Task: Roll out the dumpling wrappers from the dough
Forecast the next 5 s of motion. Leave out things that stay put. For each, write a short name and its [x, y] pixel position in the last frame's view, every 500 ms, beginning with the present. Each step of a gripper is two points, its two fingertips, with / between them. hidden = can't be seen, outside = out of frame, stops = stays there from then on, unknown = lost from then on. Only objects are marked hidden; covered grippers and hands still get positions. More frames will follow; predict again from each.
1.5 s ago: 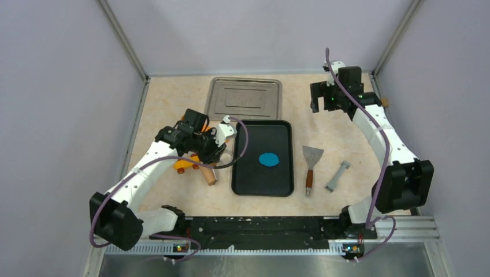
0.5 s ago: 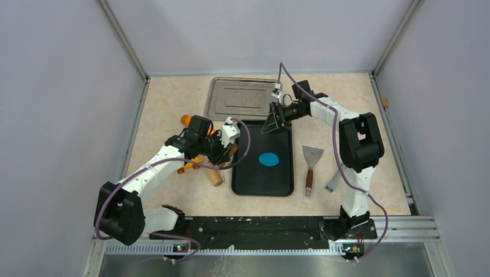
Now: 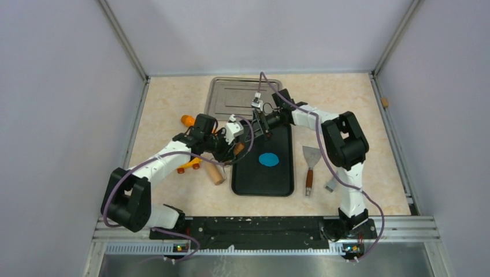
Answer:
wooden dough roller: [224, 165] [224, 165] [225, 165] [226, 165] [225, 164] [225, 162] [234, 145] [242, 140] [249, 138] [256, 138] [274, 148]
robot's left gripper: [232, 153]/[235, 157] [234, 153]/[237, 157] [234, 154]/[237, 157] [228, 153]/[233, 162] [228, 159]/[230, 162] [227, 155]/[229, 159] [237, 138]/[240, 141] [246, 133]/[248, 137] [251, 127]/[254, 131] [256, 127]/[260, 134] [261, 131]/[266, 138]
robot's right gripper: [244, 142]/[249, 145] [240, 146]/[242, 148] [238, 148]/[239, 149] [238, 148]/[240, 149] [238, 149]/[240, 149] [234, 135]/[242, 134] [239, 120]/[245, 119] [249, 124]/[254, 124] [252, 126]/[257, 126] [260, 128]/[263, 128] [283, 138]/[286, 138]

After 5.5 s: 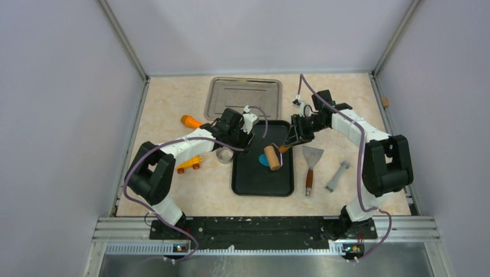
wooden dough roller: [279, 153] [274, 154] [267, 154] [265, 154] [281, 142] [282, 149] [277, 150] [272, 152] [271, 156] [269, 159] [267, 163]
robot's left gripper: [241, 146]/[249, 152] [232, 145]/[240, 149] [235, 147]/[238, 148] [237, 145]/[239, 146] [240, 144]/[241, 145] [249, 139]/[250, 140] [242, 135]/[246, 139] [240, 146]/[241, 147] stops
robot's right gripper: [286, 145]/[290, 145] [280, 145]/[284, 145] [274, 144]/[277, 144] [269, 144]/[271, 144] [287, 134]/[289, 132] [290, 141]/[292, 139] [282, 143]/[284, 140] [277, 143]/[279, 141] [277, 146]/[279, 145] [272, 153]/[274, 152] [267, 157]/[270, 156]

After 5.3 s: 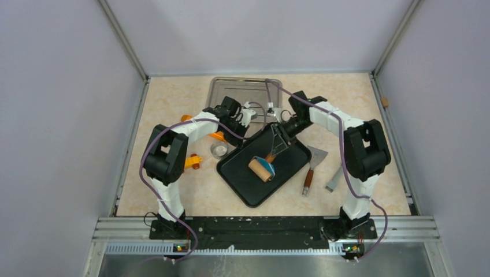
wooden dough roller: [266, 165] [275, 156] [278, 155] [275, 159] [273, 161] [277, 159] [282, 155] [283, 152] [274, 160] [270, 165] [272, 160]
robot's right gripper: [273, 154]/[275, 153] [281, 145]/[283, 144] [283, 144]/[286, 142] [281, 148]/[284, 146] [279, 151]/[283, 150] [284, 149]/[287, 148] [289, 145]/[293, 144] [286, 143]/[289, 141] [278, 150]/[280, 148] [273, 152]/[276, 150] [269, 160]/[271, 158]

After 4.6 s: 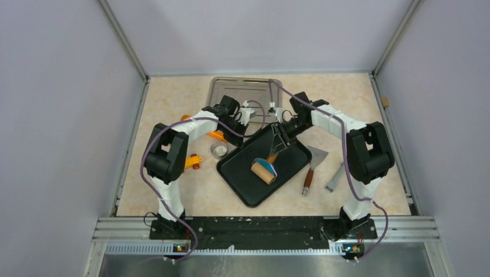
wooden dough roller: [269, 166] [273, 159] [274, 155] [273, 157] [270, 159] [267, 162] [272, 158] [277, 158] [273, 167] [272, 161] [274, 157]
robot's right gripper: [272, 155]/[274, 153] [269, 157]/[271, 155] [280, 140]/[282, 139] [276, 144]/[278, 143] [272, 149]/[275, 149] [270, 151]/[272, 151] [273, 144]/[275, 142] [280, 143]/[282, 141] [275, 156]/[277, 154] [271, 151]/[273, 149] [276, 140]/[278, 138]

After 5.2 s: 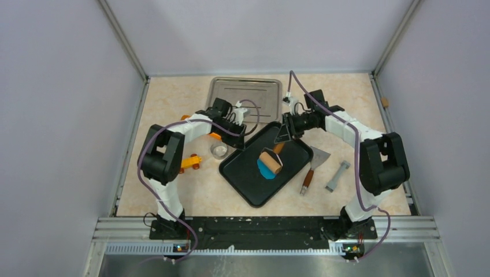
wooden dough roller: [275, 156] [273, 152] [275, 151] [274, 151] [274, 152] [274, 154] [277, 157] [284, 158] [292, 156] [295, 152] [287, 155]
robot's left gripper: [239, 146]/[244, 148] [264, 131]/[268, 141] [274, 136]/[278, 146] [280, 141]/[281, 145] [277, 145]/[279, 149] [277, 148]/[278, 152] [280, 150]/[281, 155] [283, 156]/[284, 161] [296, 151]/[296, 156] [299, 143]/[300, 148] [286, 148]/[288, 153]
robot's right gripper: [276, 141]/[279, 140] [275, 136]/[278, 136] [276, 134]/[280, 134] [278, 135]/[283, 135] [280, 140]/[287, 140] [281, 139]/[285, 140] [285, 143]/[288, 143] [288, 150]/[292, 150] [298, 146]/[303, 144] [299, 138]/[304, 136] [289, 144]/[292, 141]

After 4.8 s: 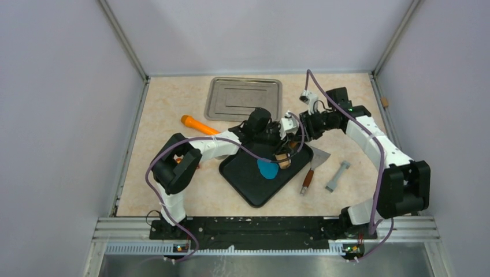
wooden dough roller: [289, 153] [283, 158] [279, 162] [271, 164] [266, 162] [268, 163] [275, 166] [281, 165] [273, 162] [272, 159] [282, 157]
robot's left gripper: [291, 145]/[293, 150] [284, 150]/[286, 155] [282, 156]/[284, 161] [276, 156]/[278, 161] [267, 159]/[269, 164] [273, 156]/[275, 160] [281, 162]/[282, 167] [289, 161]/[289, 166] [279, 162]/[280, 166] [276, 151]/[277, 155] [287, 154]/[288, 159]
robot's right gripper: [293, 140]/[297, 138] [288, 147]/[291, 144] [286, 151]/[289, 149] [279, 151]/[281, 148] [271, 154]/[273, 152] [276, 151]/[278, 148] [285, 159]/[287, 156] [292, 158]/[295, 155] [284, 159]/[286, 156] [280, 147]/[283, 144] [291, 151]/[294, 149]

